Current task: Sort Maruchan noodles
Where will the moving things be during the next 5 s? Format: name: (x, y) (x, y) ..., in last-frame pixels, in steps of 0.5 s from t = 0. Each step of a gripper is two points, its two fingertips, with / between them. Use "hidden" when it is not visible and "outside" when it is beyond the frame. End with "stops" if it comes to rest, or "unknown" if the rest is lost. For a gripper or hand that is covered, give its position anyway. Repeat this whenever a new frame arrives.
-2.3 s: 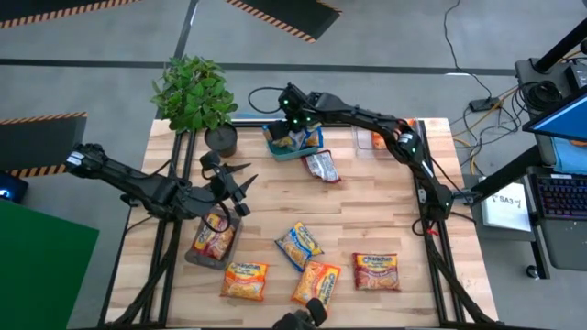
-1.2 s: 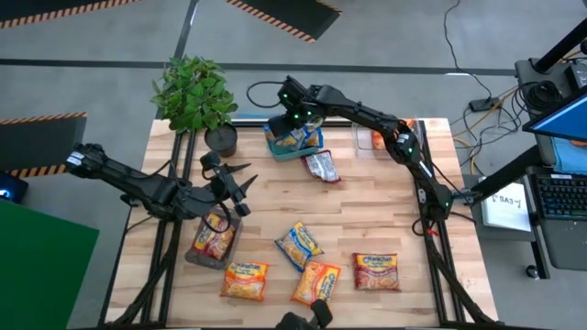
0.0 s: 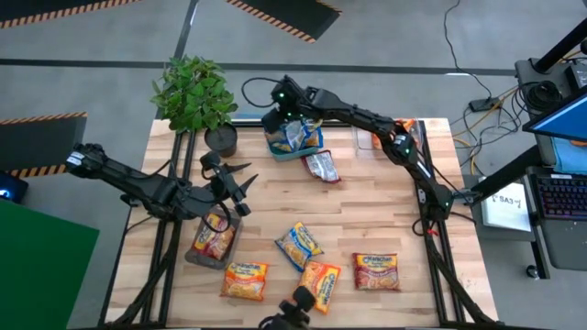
dark red noodle packet: (321, 166) (321, 166) (321, 166) (321, 166) (321, 166) (321, 166) (321, 166) (321, 165) (321, 166) (313, 177) (304, 198)
robot's left gripper: (251, 164)/(257, 173) (251, 164)/(257, 173) (251, 164)/(257, 173) (251, 164)/(257, 173) (255, 169)/(260, 178) (257, 171)/(262, 179) (263, 178)/(268, 187) (264, 178)/(269, 186) (266, 180)/(272, 189) (269, 182)/(274, 190) (293, 206)/(296, 215)
robot's right gripper: (272, 115)/(278, 111) (271, 133)/(271, 133) (272, 137)/(272, 137) (287, 133)/(287, 133) (303, 179)/(303, 179) (319, 176)/(320, 175) (316, 179)/(320, 168) (315, 177)/(320, 165) (318, 178)/(321, 171) (314, 180)/(315, 180) (308, 202)/(308, 202)

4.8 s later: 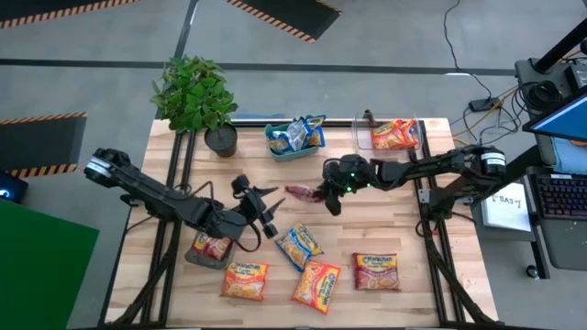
dark red noodle packet: (305, 193) (303, 204) (303, 204) (303, 204) (286, 208) (270, 212) (249, 217) (232, 223) (231, 225) (235, 226) (236, 228)
robot's left gripper: (279, 188)/(284, 197) (296, 202)/(299, 212) (297, 196)/(302, 212) (299, 197)/(302, 207) (300, 202)/(300, 204) (282, 214)/(282, 215) (227, 215)/(228, 216) (217, 224)/(219, 225) (207, 225)/(209, 225) (223, 229)/(228, 231) (225, 230)/(233, 233)
robot's right gripper: (310, 195)/(310, 195) (308, 203)/(308, 203) (308, 203)/(308, 203) (307, 202)/(307, 202) (308, 199)/(308, 192) (329, 182)/(329, 170) stops

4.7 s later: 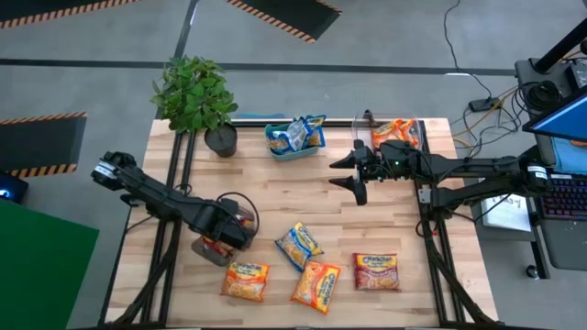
robot's left gripper: (227, 232)/(234, 234) (212, 225)/(220, 228) (227, 227)/(233, 232) (215, 234)/(218, 238) (238, 227)/(241, 230) (233, 227)/(235, 231) (224, 240)/(226, 243) (219, 227)/(220, 229) (244, 221)/(245, 223) (282, 227)/(282, 230) (282, 220)/(282, 223)
robot's right gripper: (329, 180)/(329, 167) (329, 180)/(329, 168) (329, 180)/(329, 167) (329, 180)/(329, 167) (329, 180)/(329, 167) (329, 180)/(329, 167) (329, 180)/(329, 167) (329, 180)/(329, 167) (331, 190)/(332, 180) (323, 223)/(323, 215) (306, 241)/(306, 232)

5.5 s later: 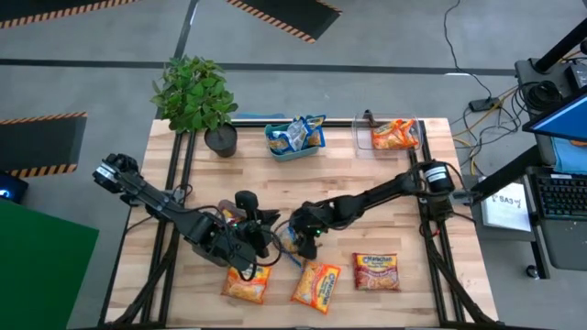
blue noodle packet: (297, 242) (297, 215) (301, 213) (302, 214) (300, 214) (299, 214) (299, 214) (298, 214) (291, 198) (289, 158) (289, 131)
robot's left gripper: (279, 210)/(279, 213) (282, 219)/(282, 221) (285, 207)/(286, 209) (285, 211)/(285, 213) (284, 212)/(284, 214) (288, 213)/(288, 215) (288, 213)/(289, 215) (283, 206)/(283, 208) (277, 185)/(277, 187) (267, 180)/(268, 183) (267, 181)/(268, 184)
robot's right gripper: (294, 241)/(295, 231) (302, 208)/(304, 198) (324, 206)/(329, 198) (315, 211)/(323, 204) (302, 216)/(308, 210) (295, 211)/(298, 206) (294, 210)/(295, 208) (294, 209)/(294, 209) (292, 197)/(292, 197) (294, 142)/(294, 141) (292, 125)/(292, 125)

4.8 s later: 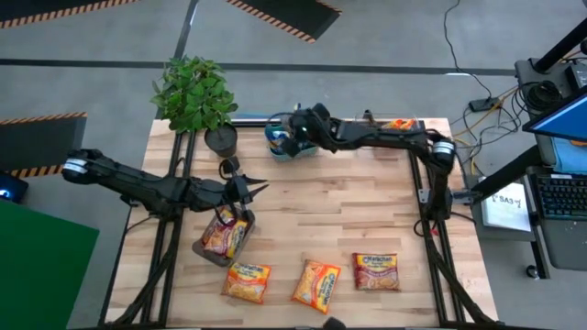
robot's right gripper: (293, 125)/(293, 124) (286, 132)/(286, 132) (284, 138)/(284, 137) (286, 136)/(291, 130) (276, 122)/(278, 120) (282, 129)/(282, 129) (288, 116)/(289, 116) (299, 127)/(299, 127) (307, 110)/(307, 110) (322, 121)/(322, 121) (320, 136)/(320, 136)

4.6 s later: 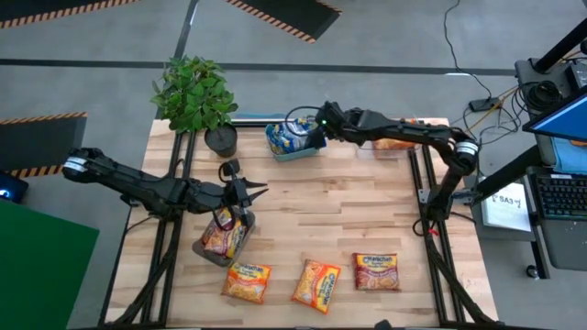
orange noodle packet: (316, 286) (316, 286) (316, 286) (316, 286) (316, 276) (314, 252) (312, 228) (311, 210) (313, 202) stops
robot's left gripper: (267, 185)/(268, 188) (267, 185)/(268, 188) (267, 185)/(268, 188) (268, 185)/(269, 188) (269, 188)/(269, 191) (269, 189)/(270, 192) (270, 189)/(270, 192) (271, 189)/(271, 192) (290, 209)/(290, 212) (299, 210)/(299, 212) (300, 207)/(301, 209)
robot's right gripper: (328, 126)/(328, 126) (318, 137)/(318, 137) (315, 141)/(315, 141) (317, 136)/(317, 136) (313, 226)/(313, 226) (330, 282)/(330, 282) (311, 264)/(311, 264) (330, 207)/(330, 207) (335, 202)/(335, 202) (341, 191)/(341, 191) (342, 189)/(343, 188)

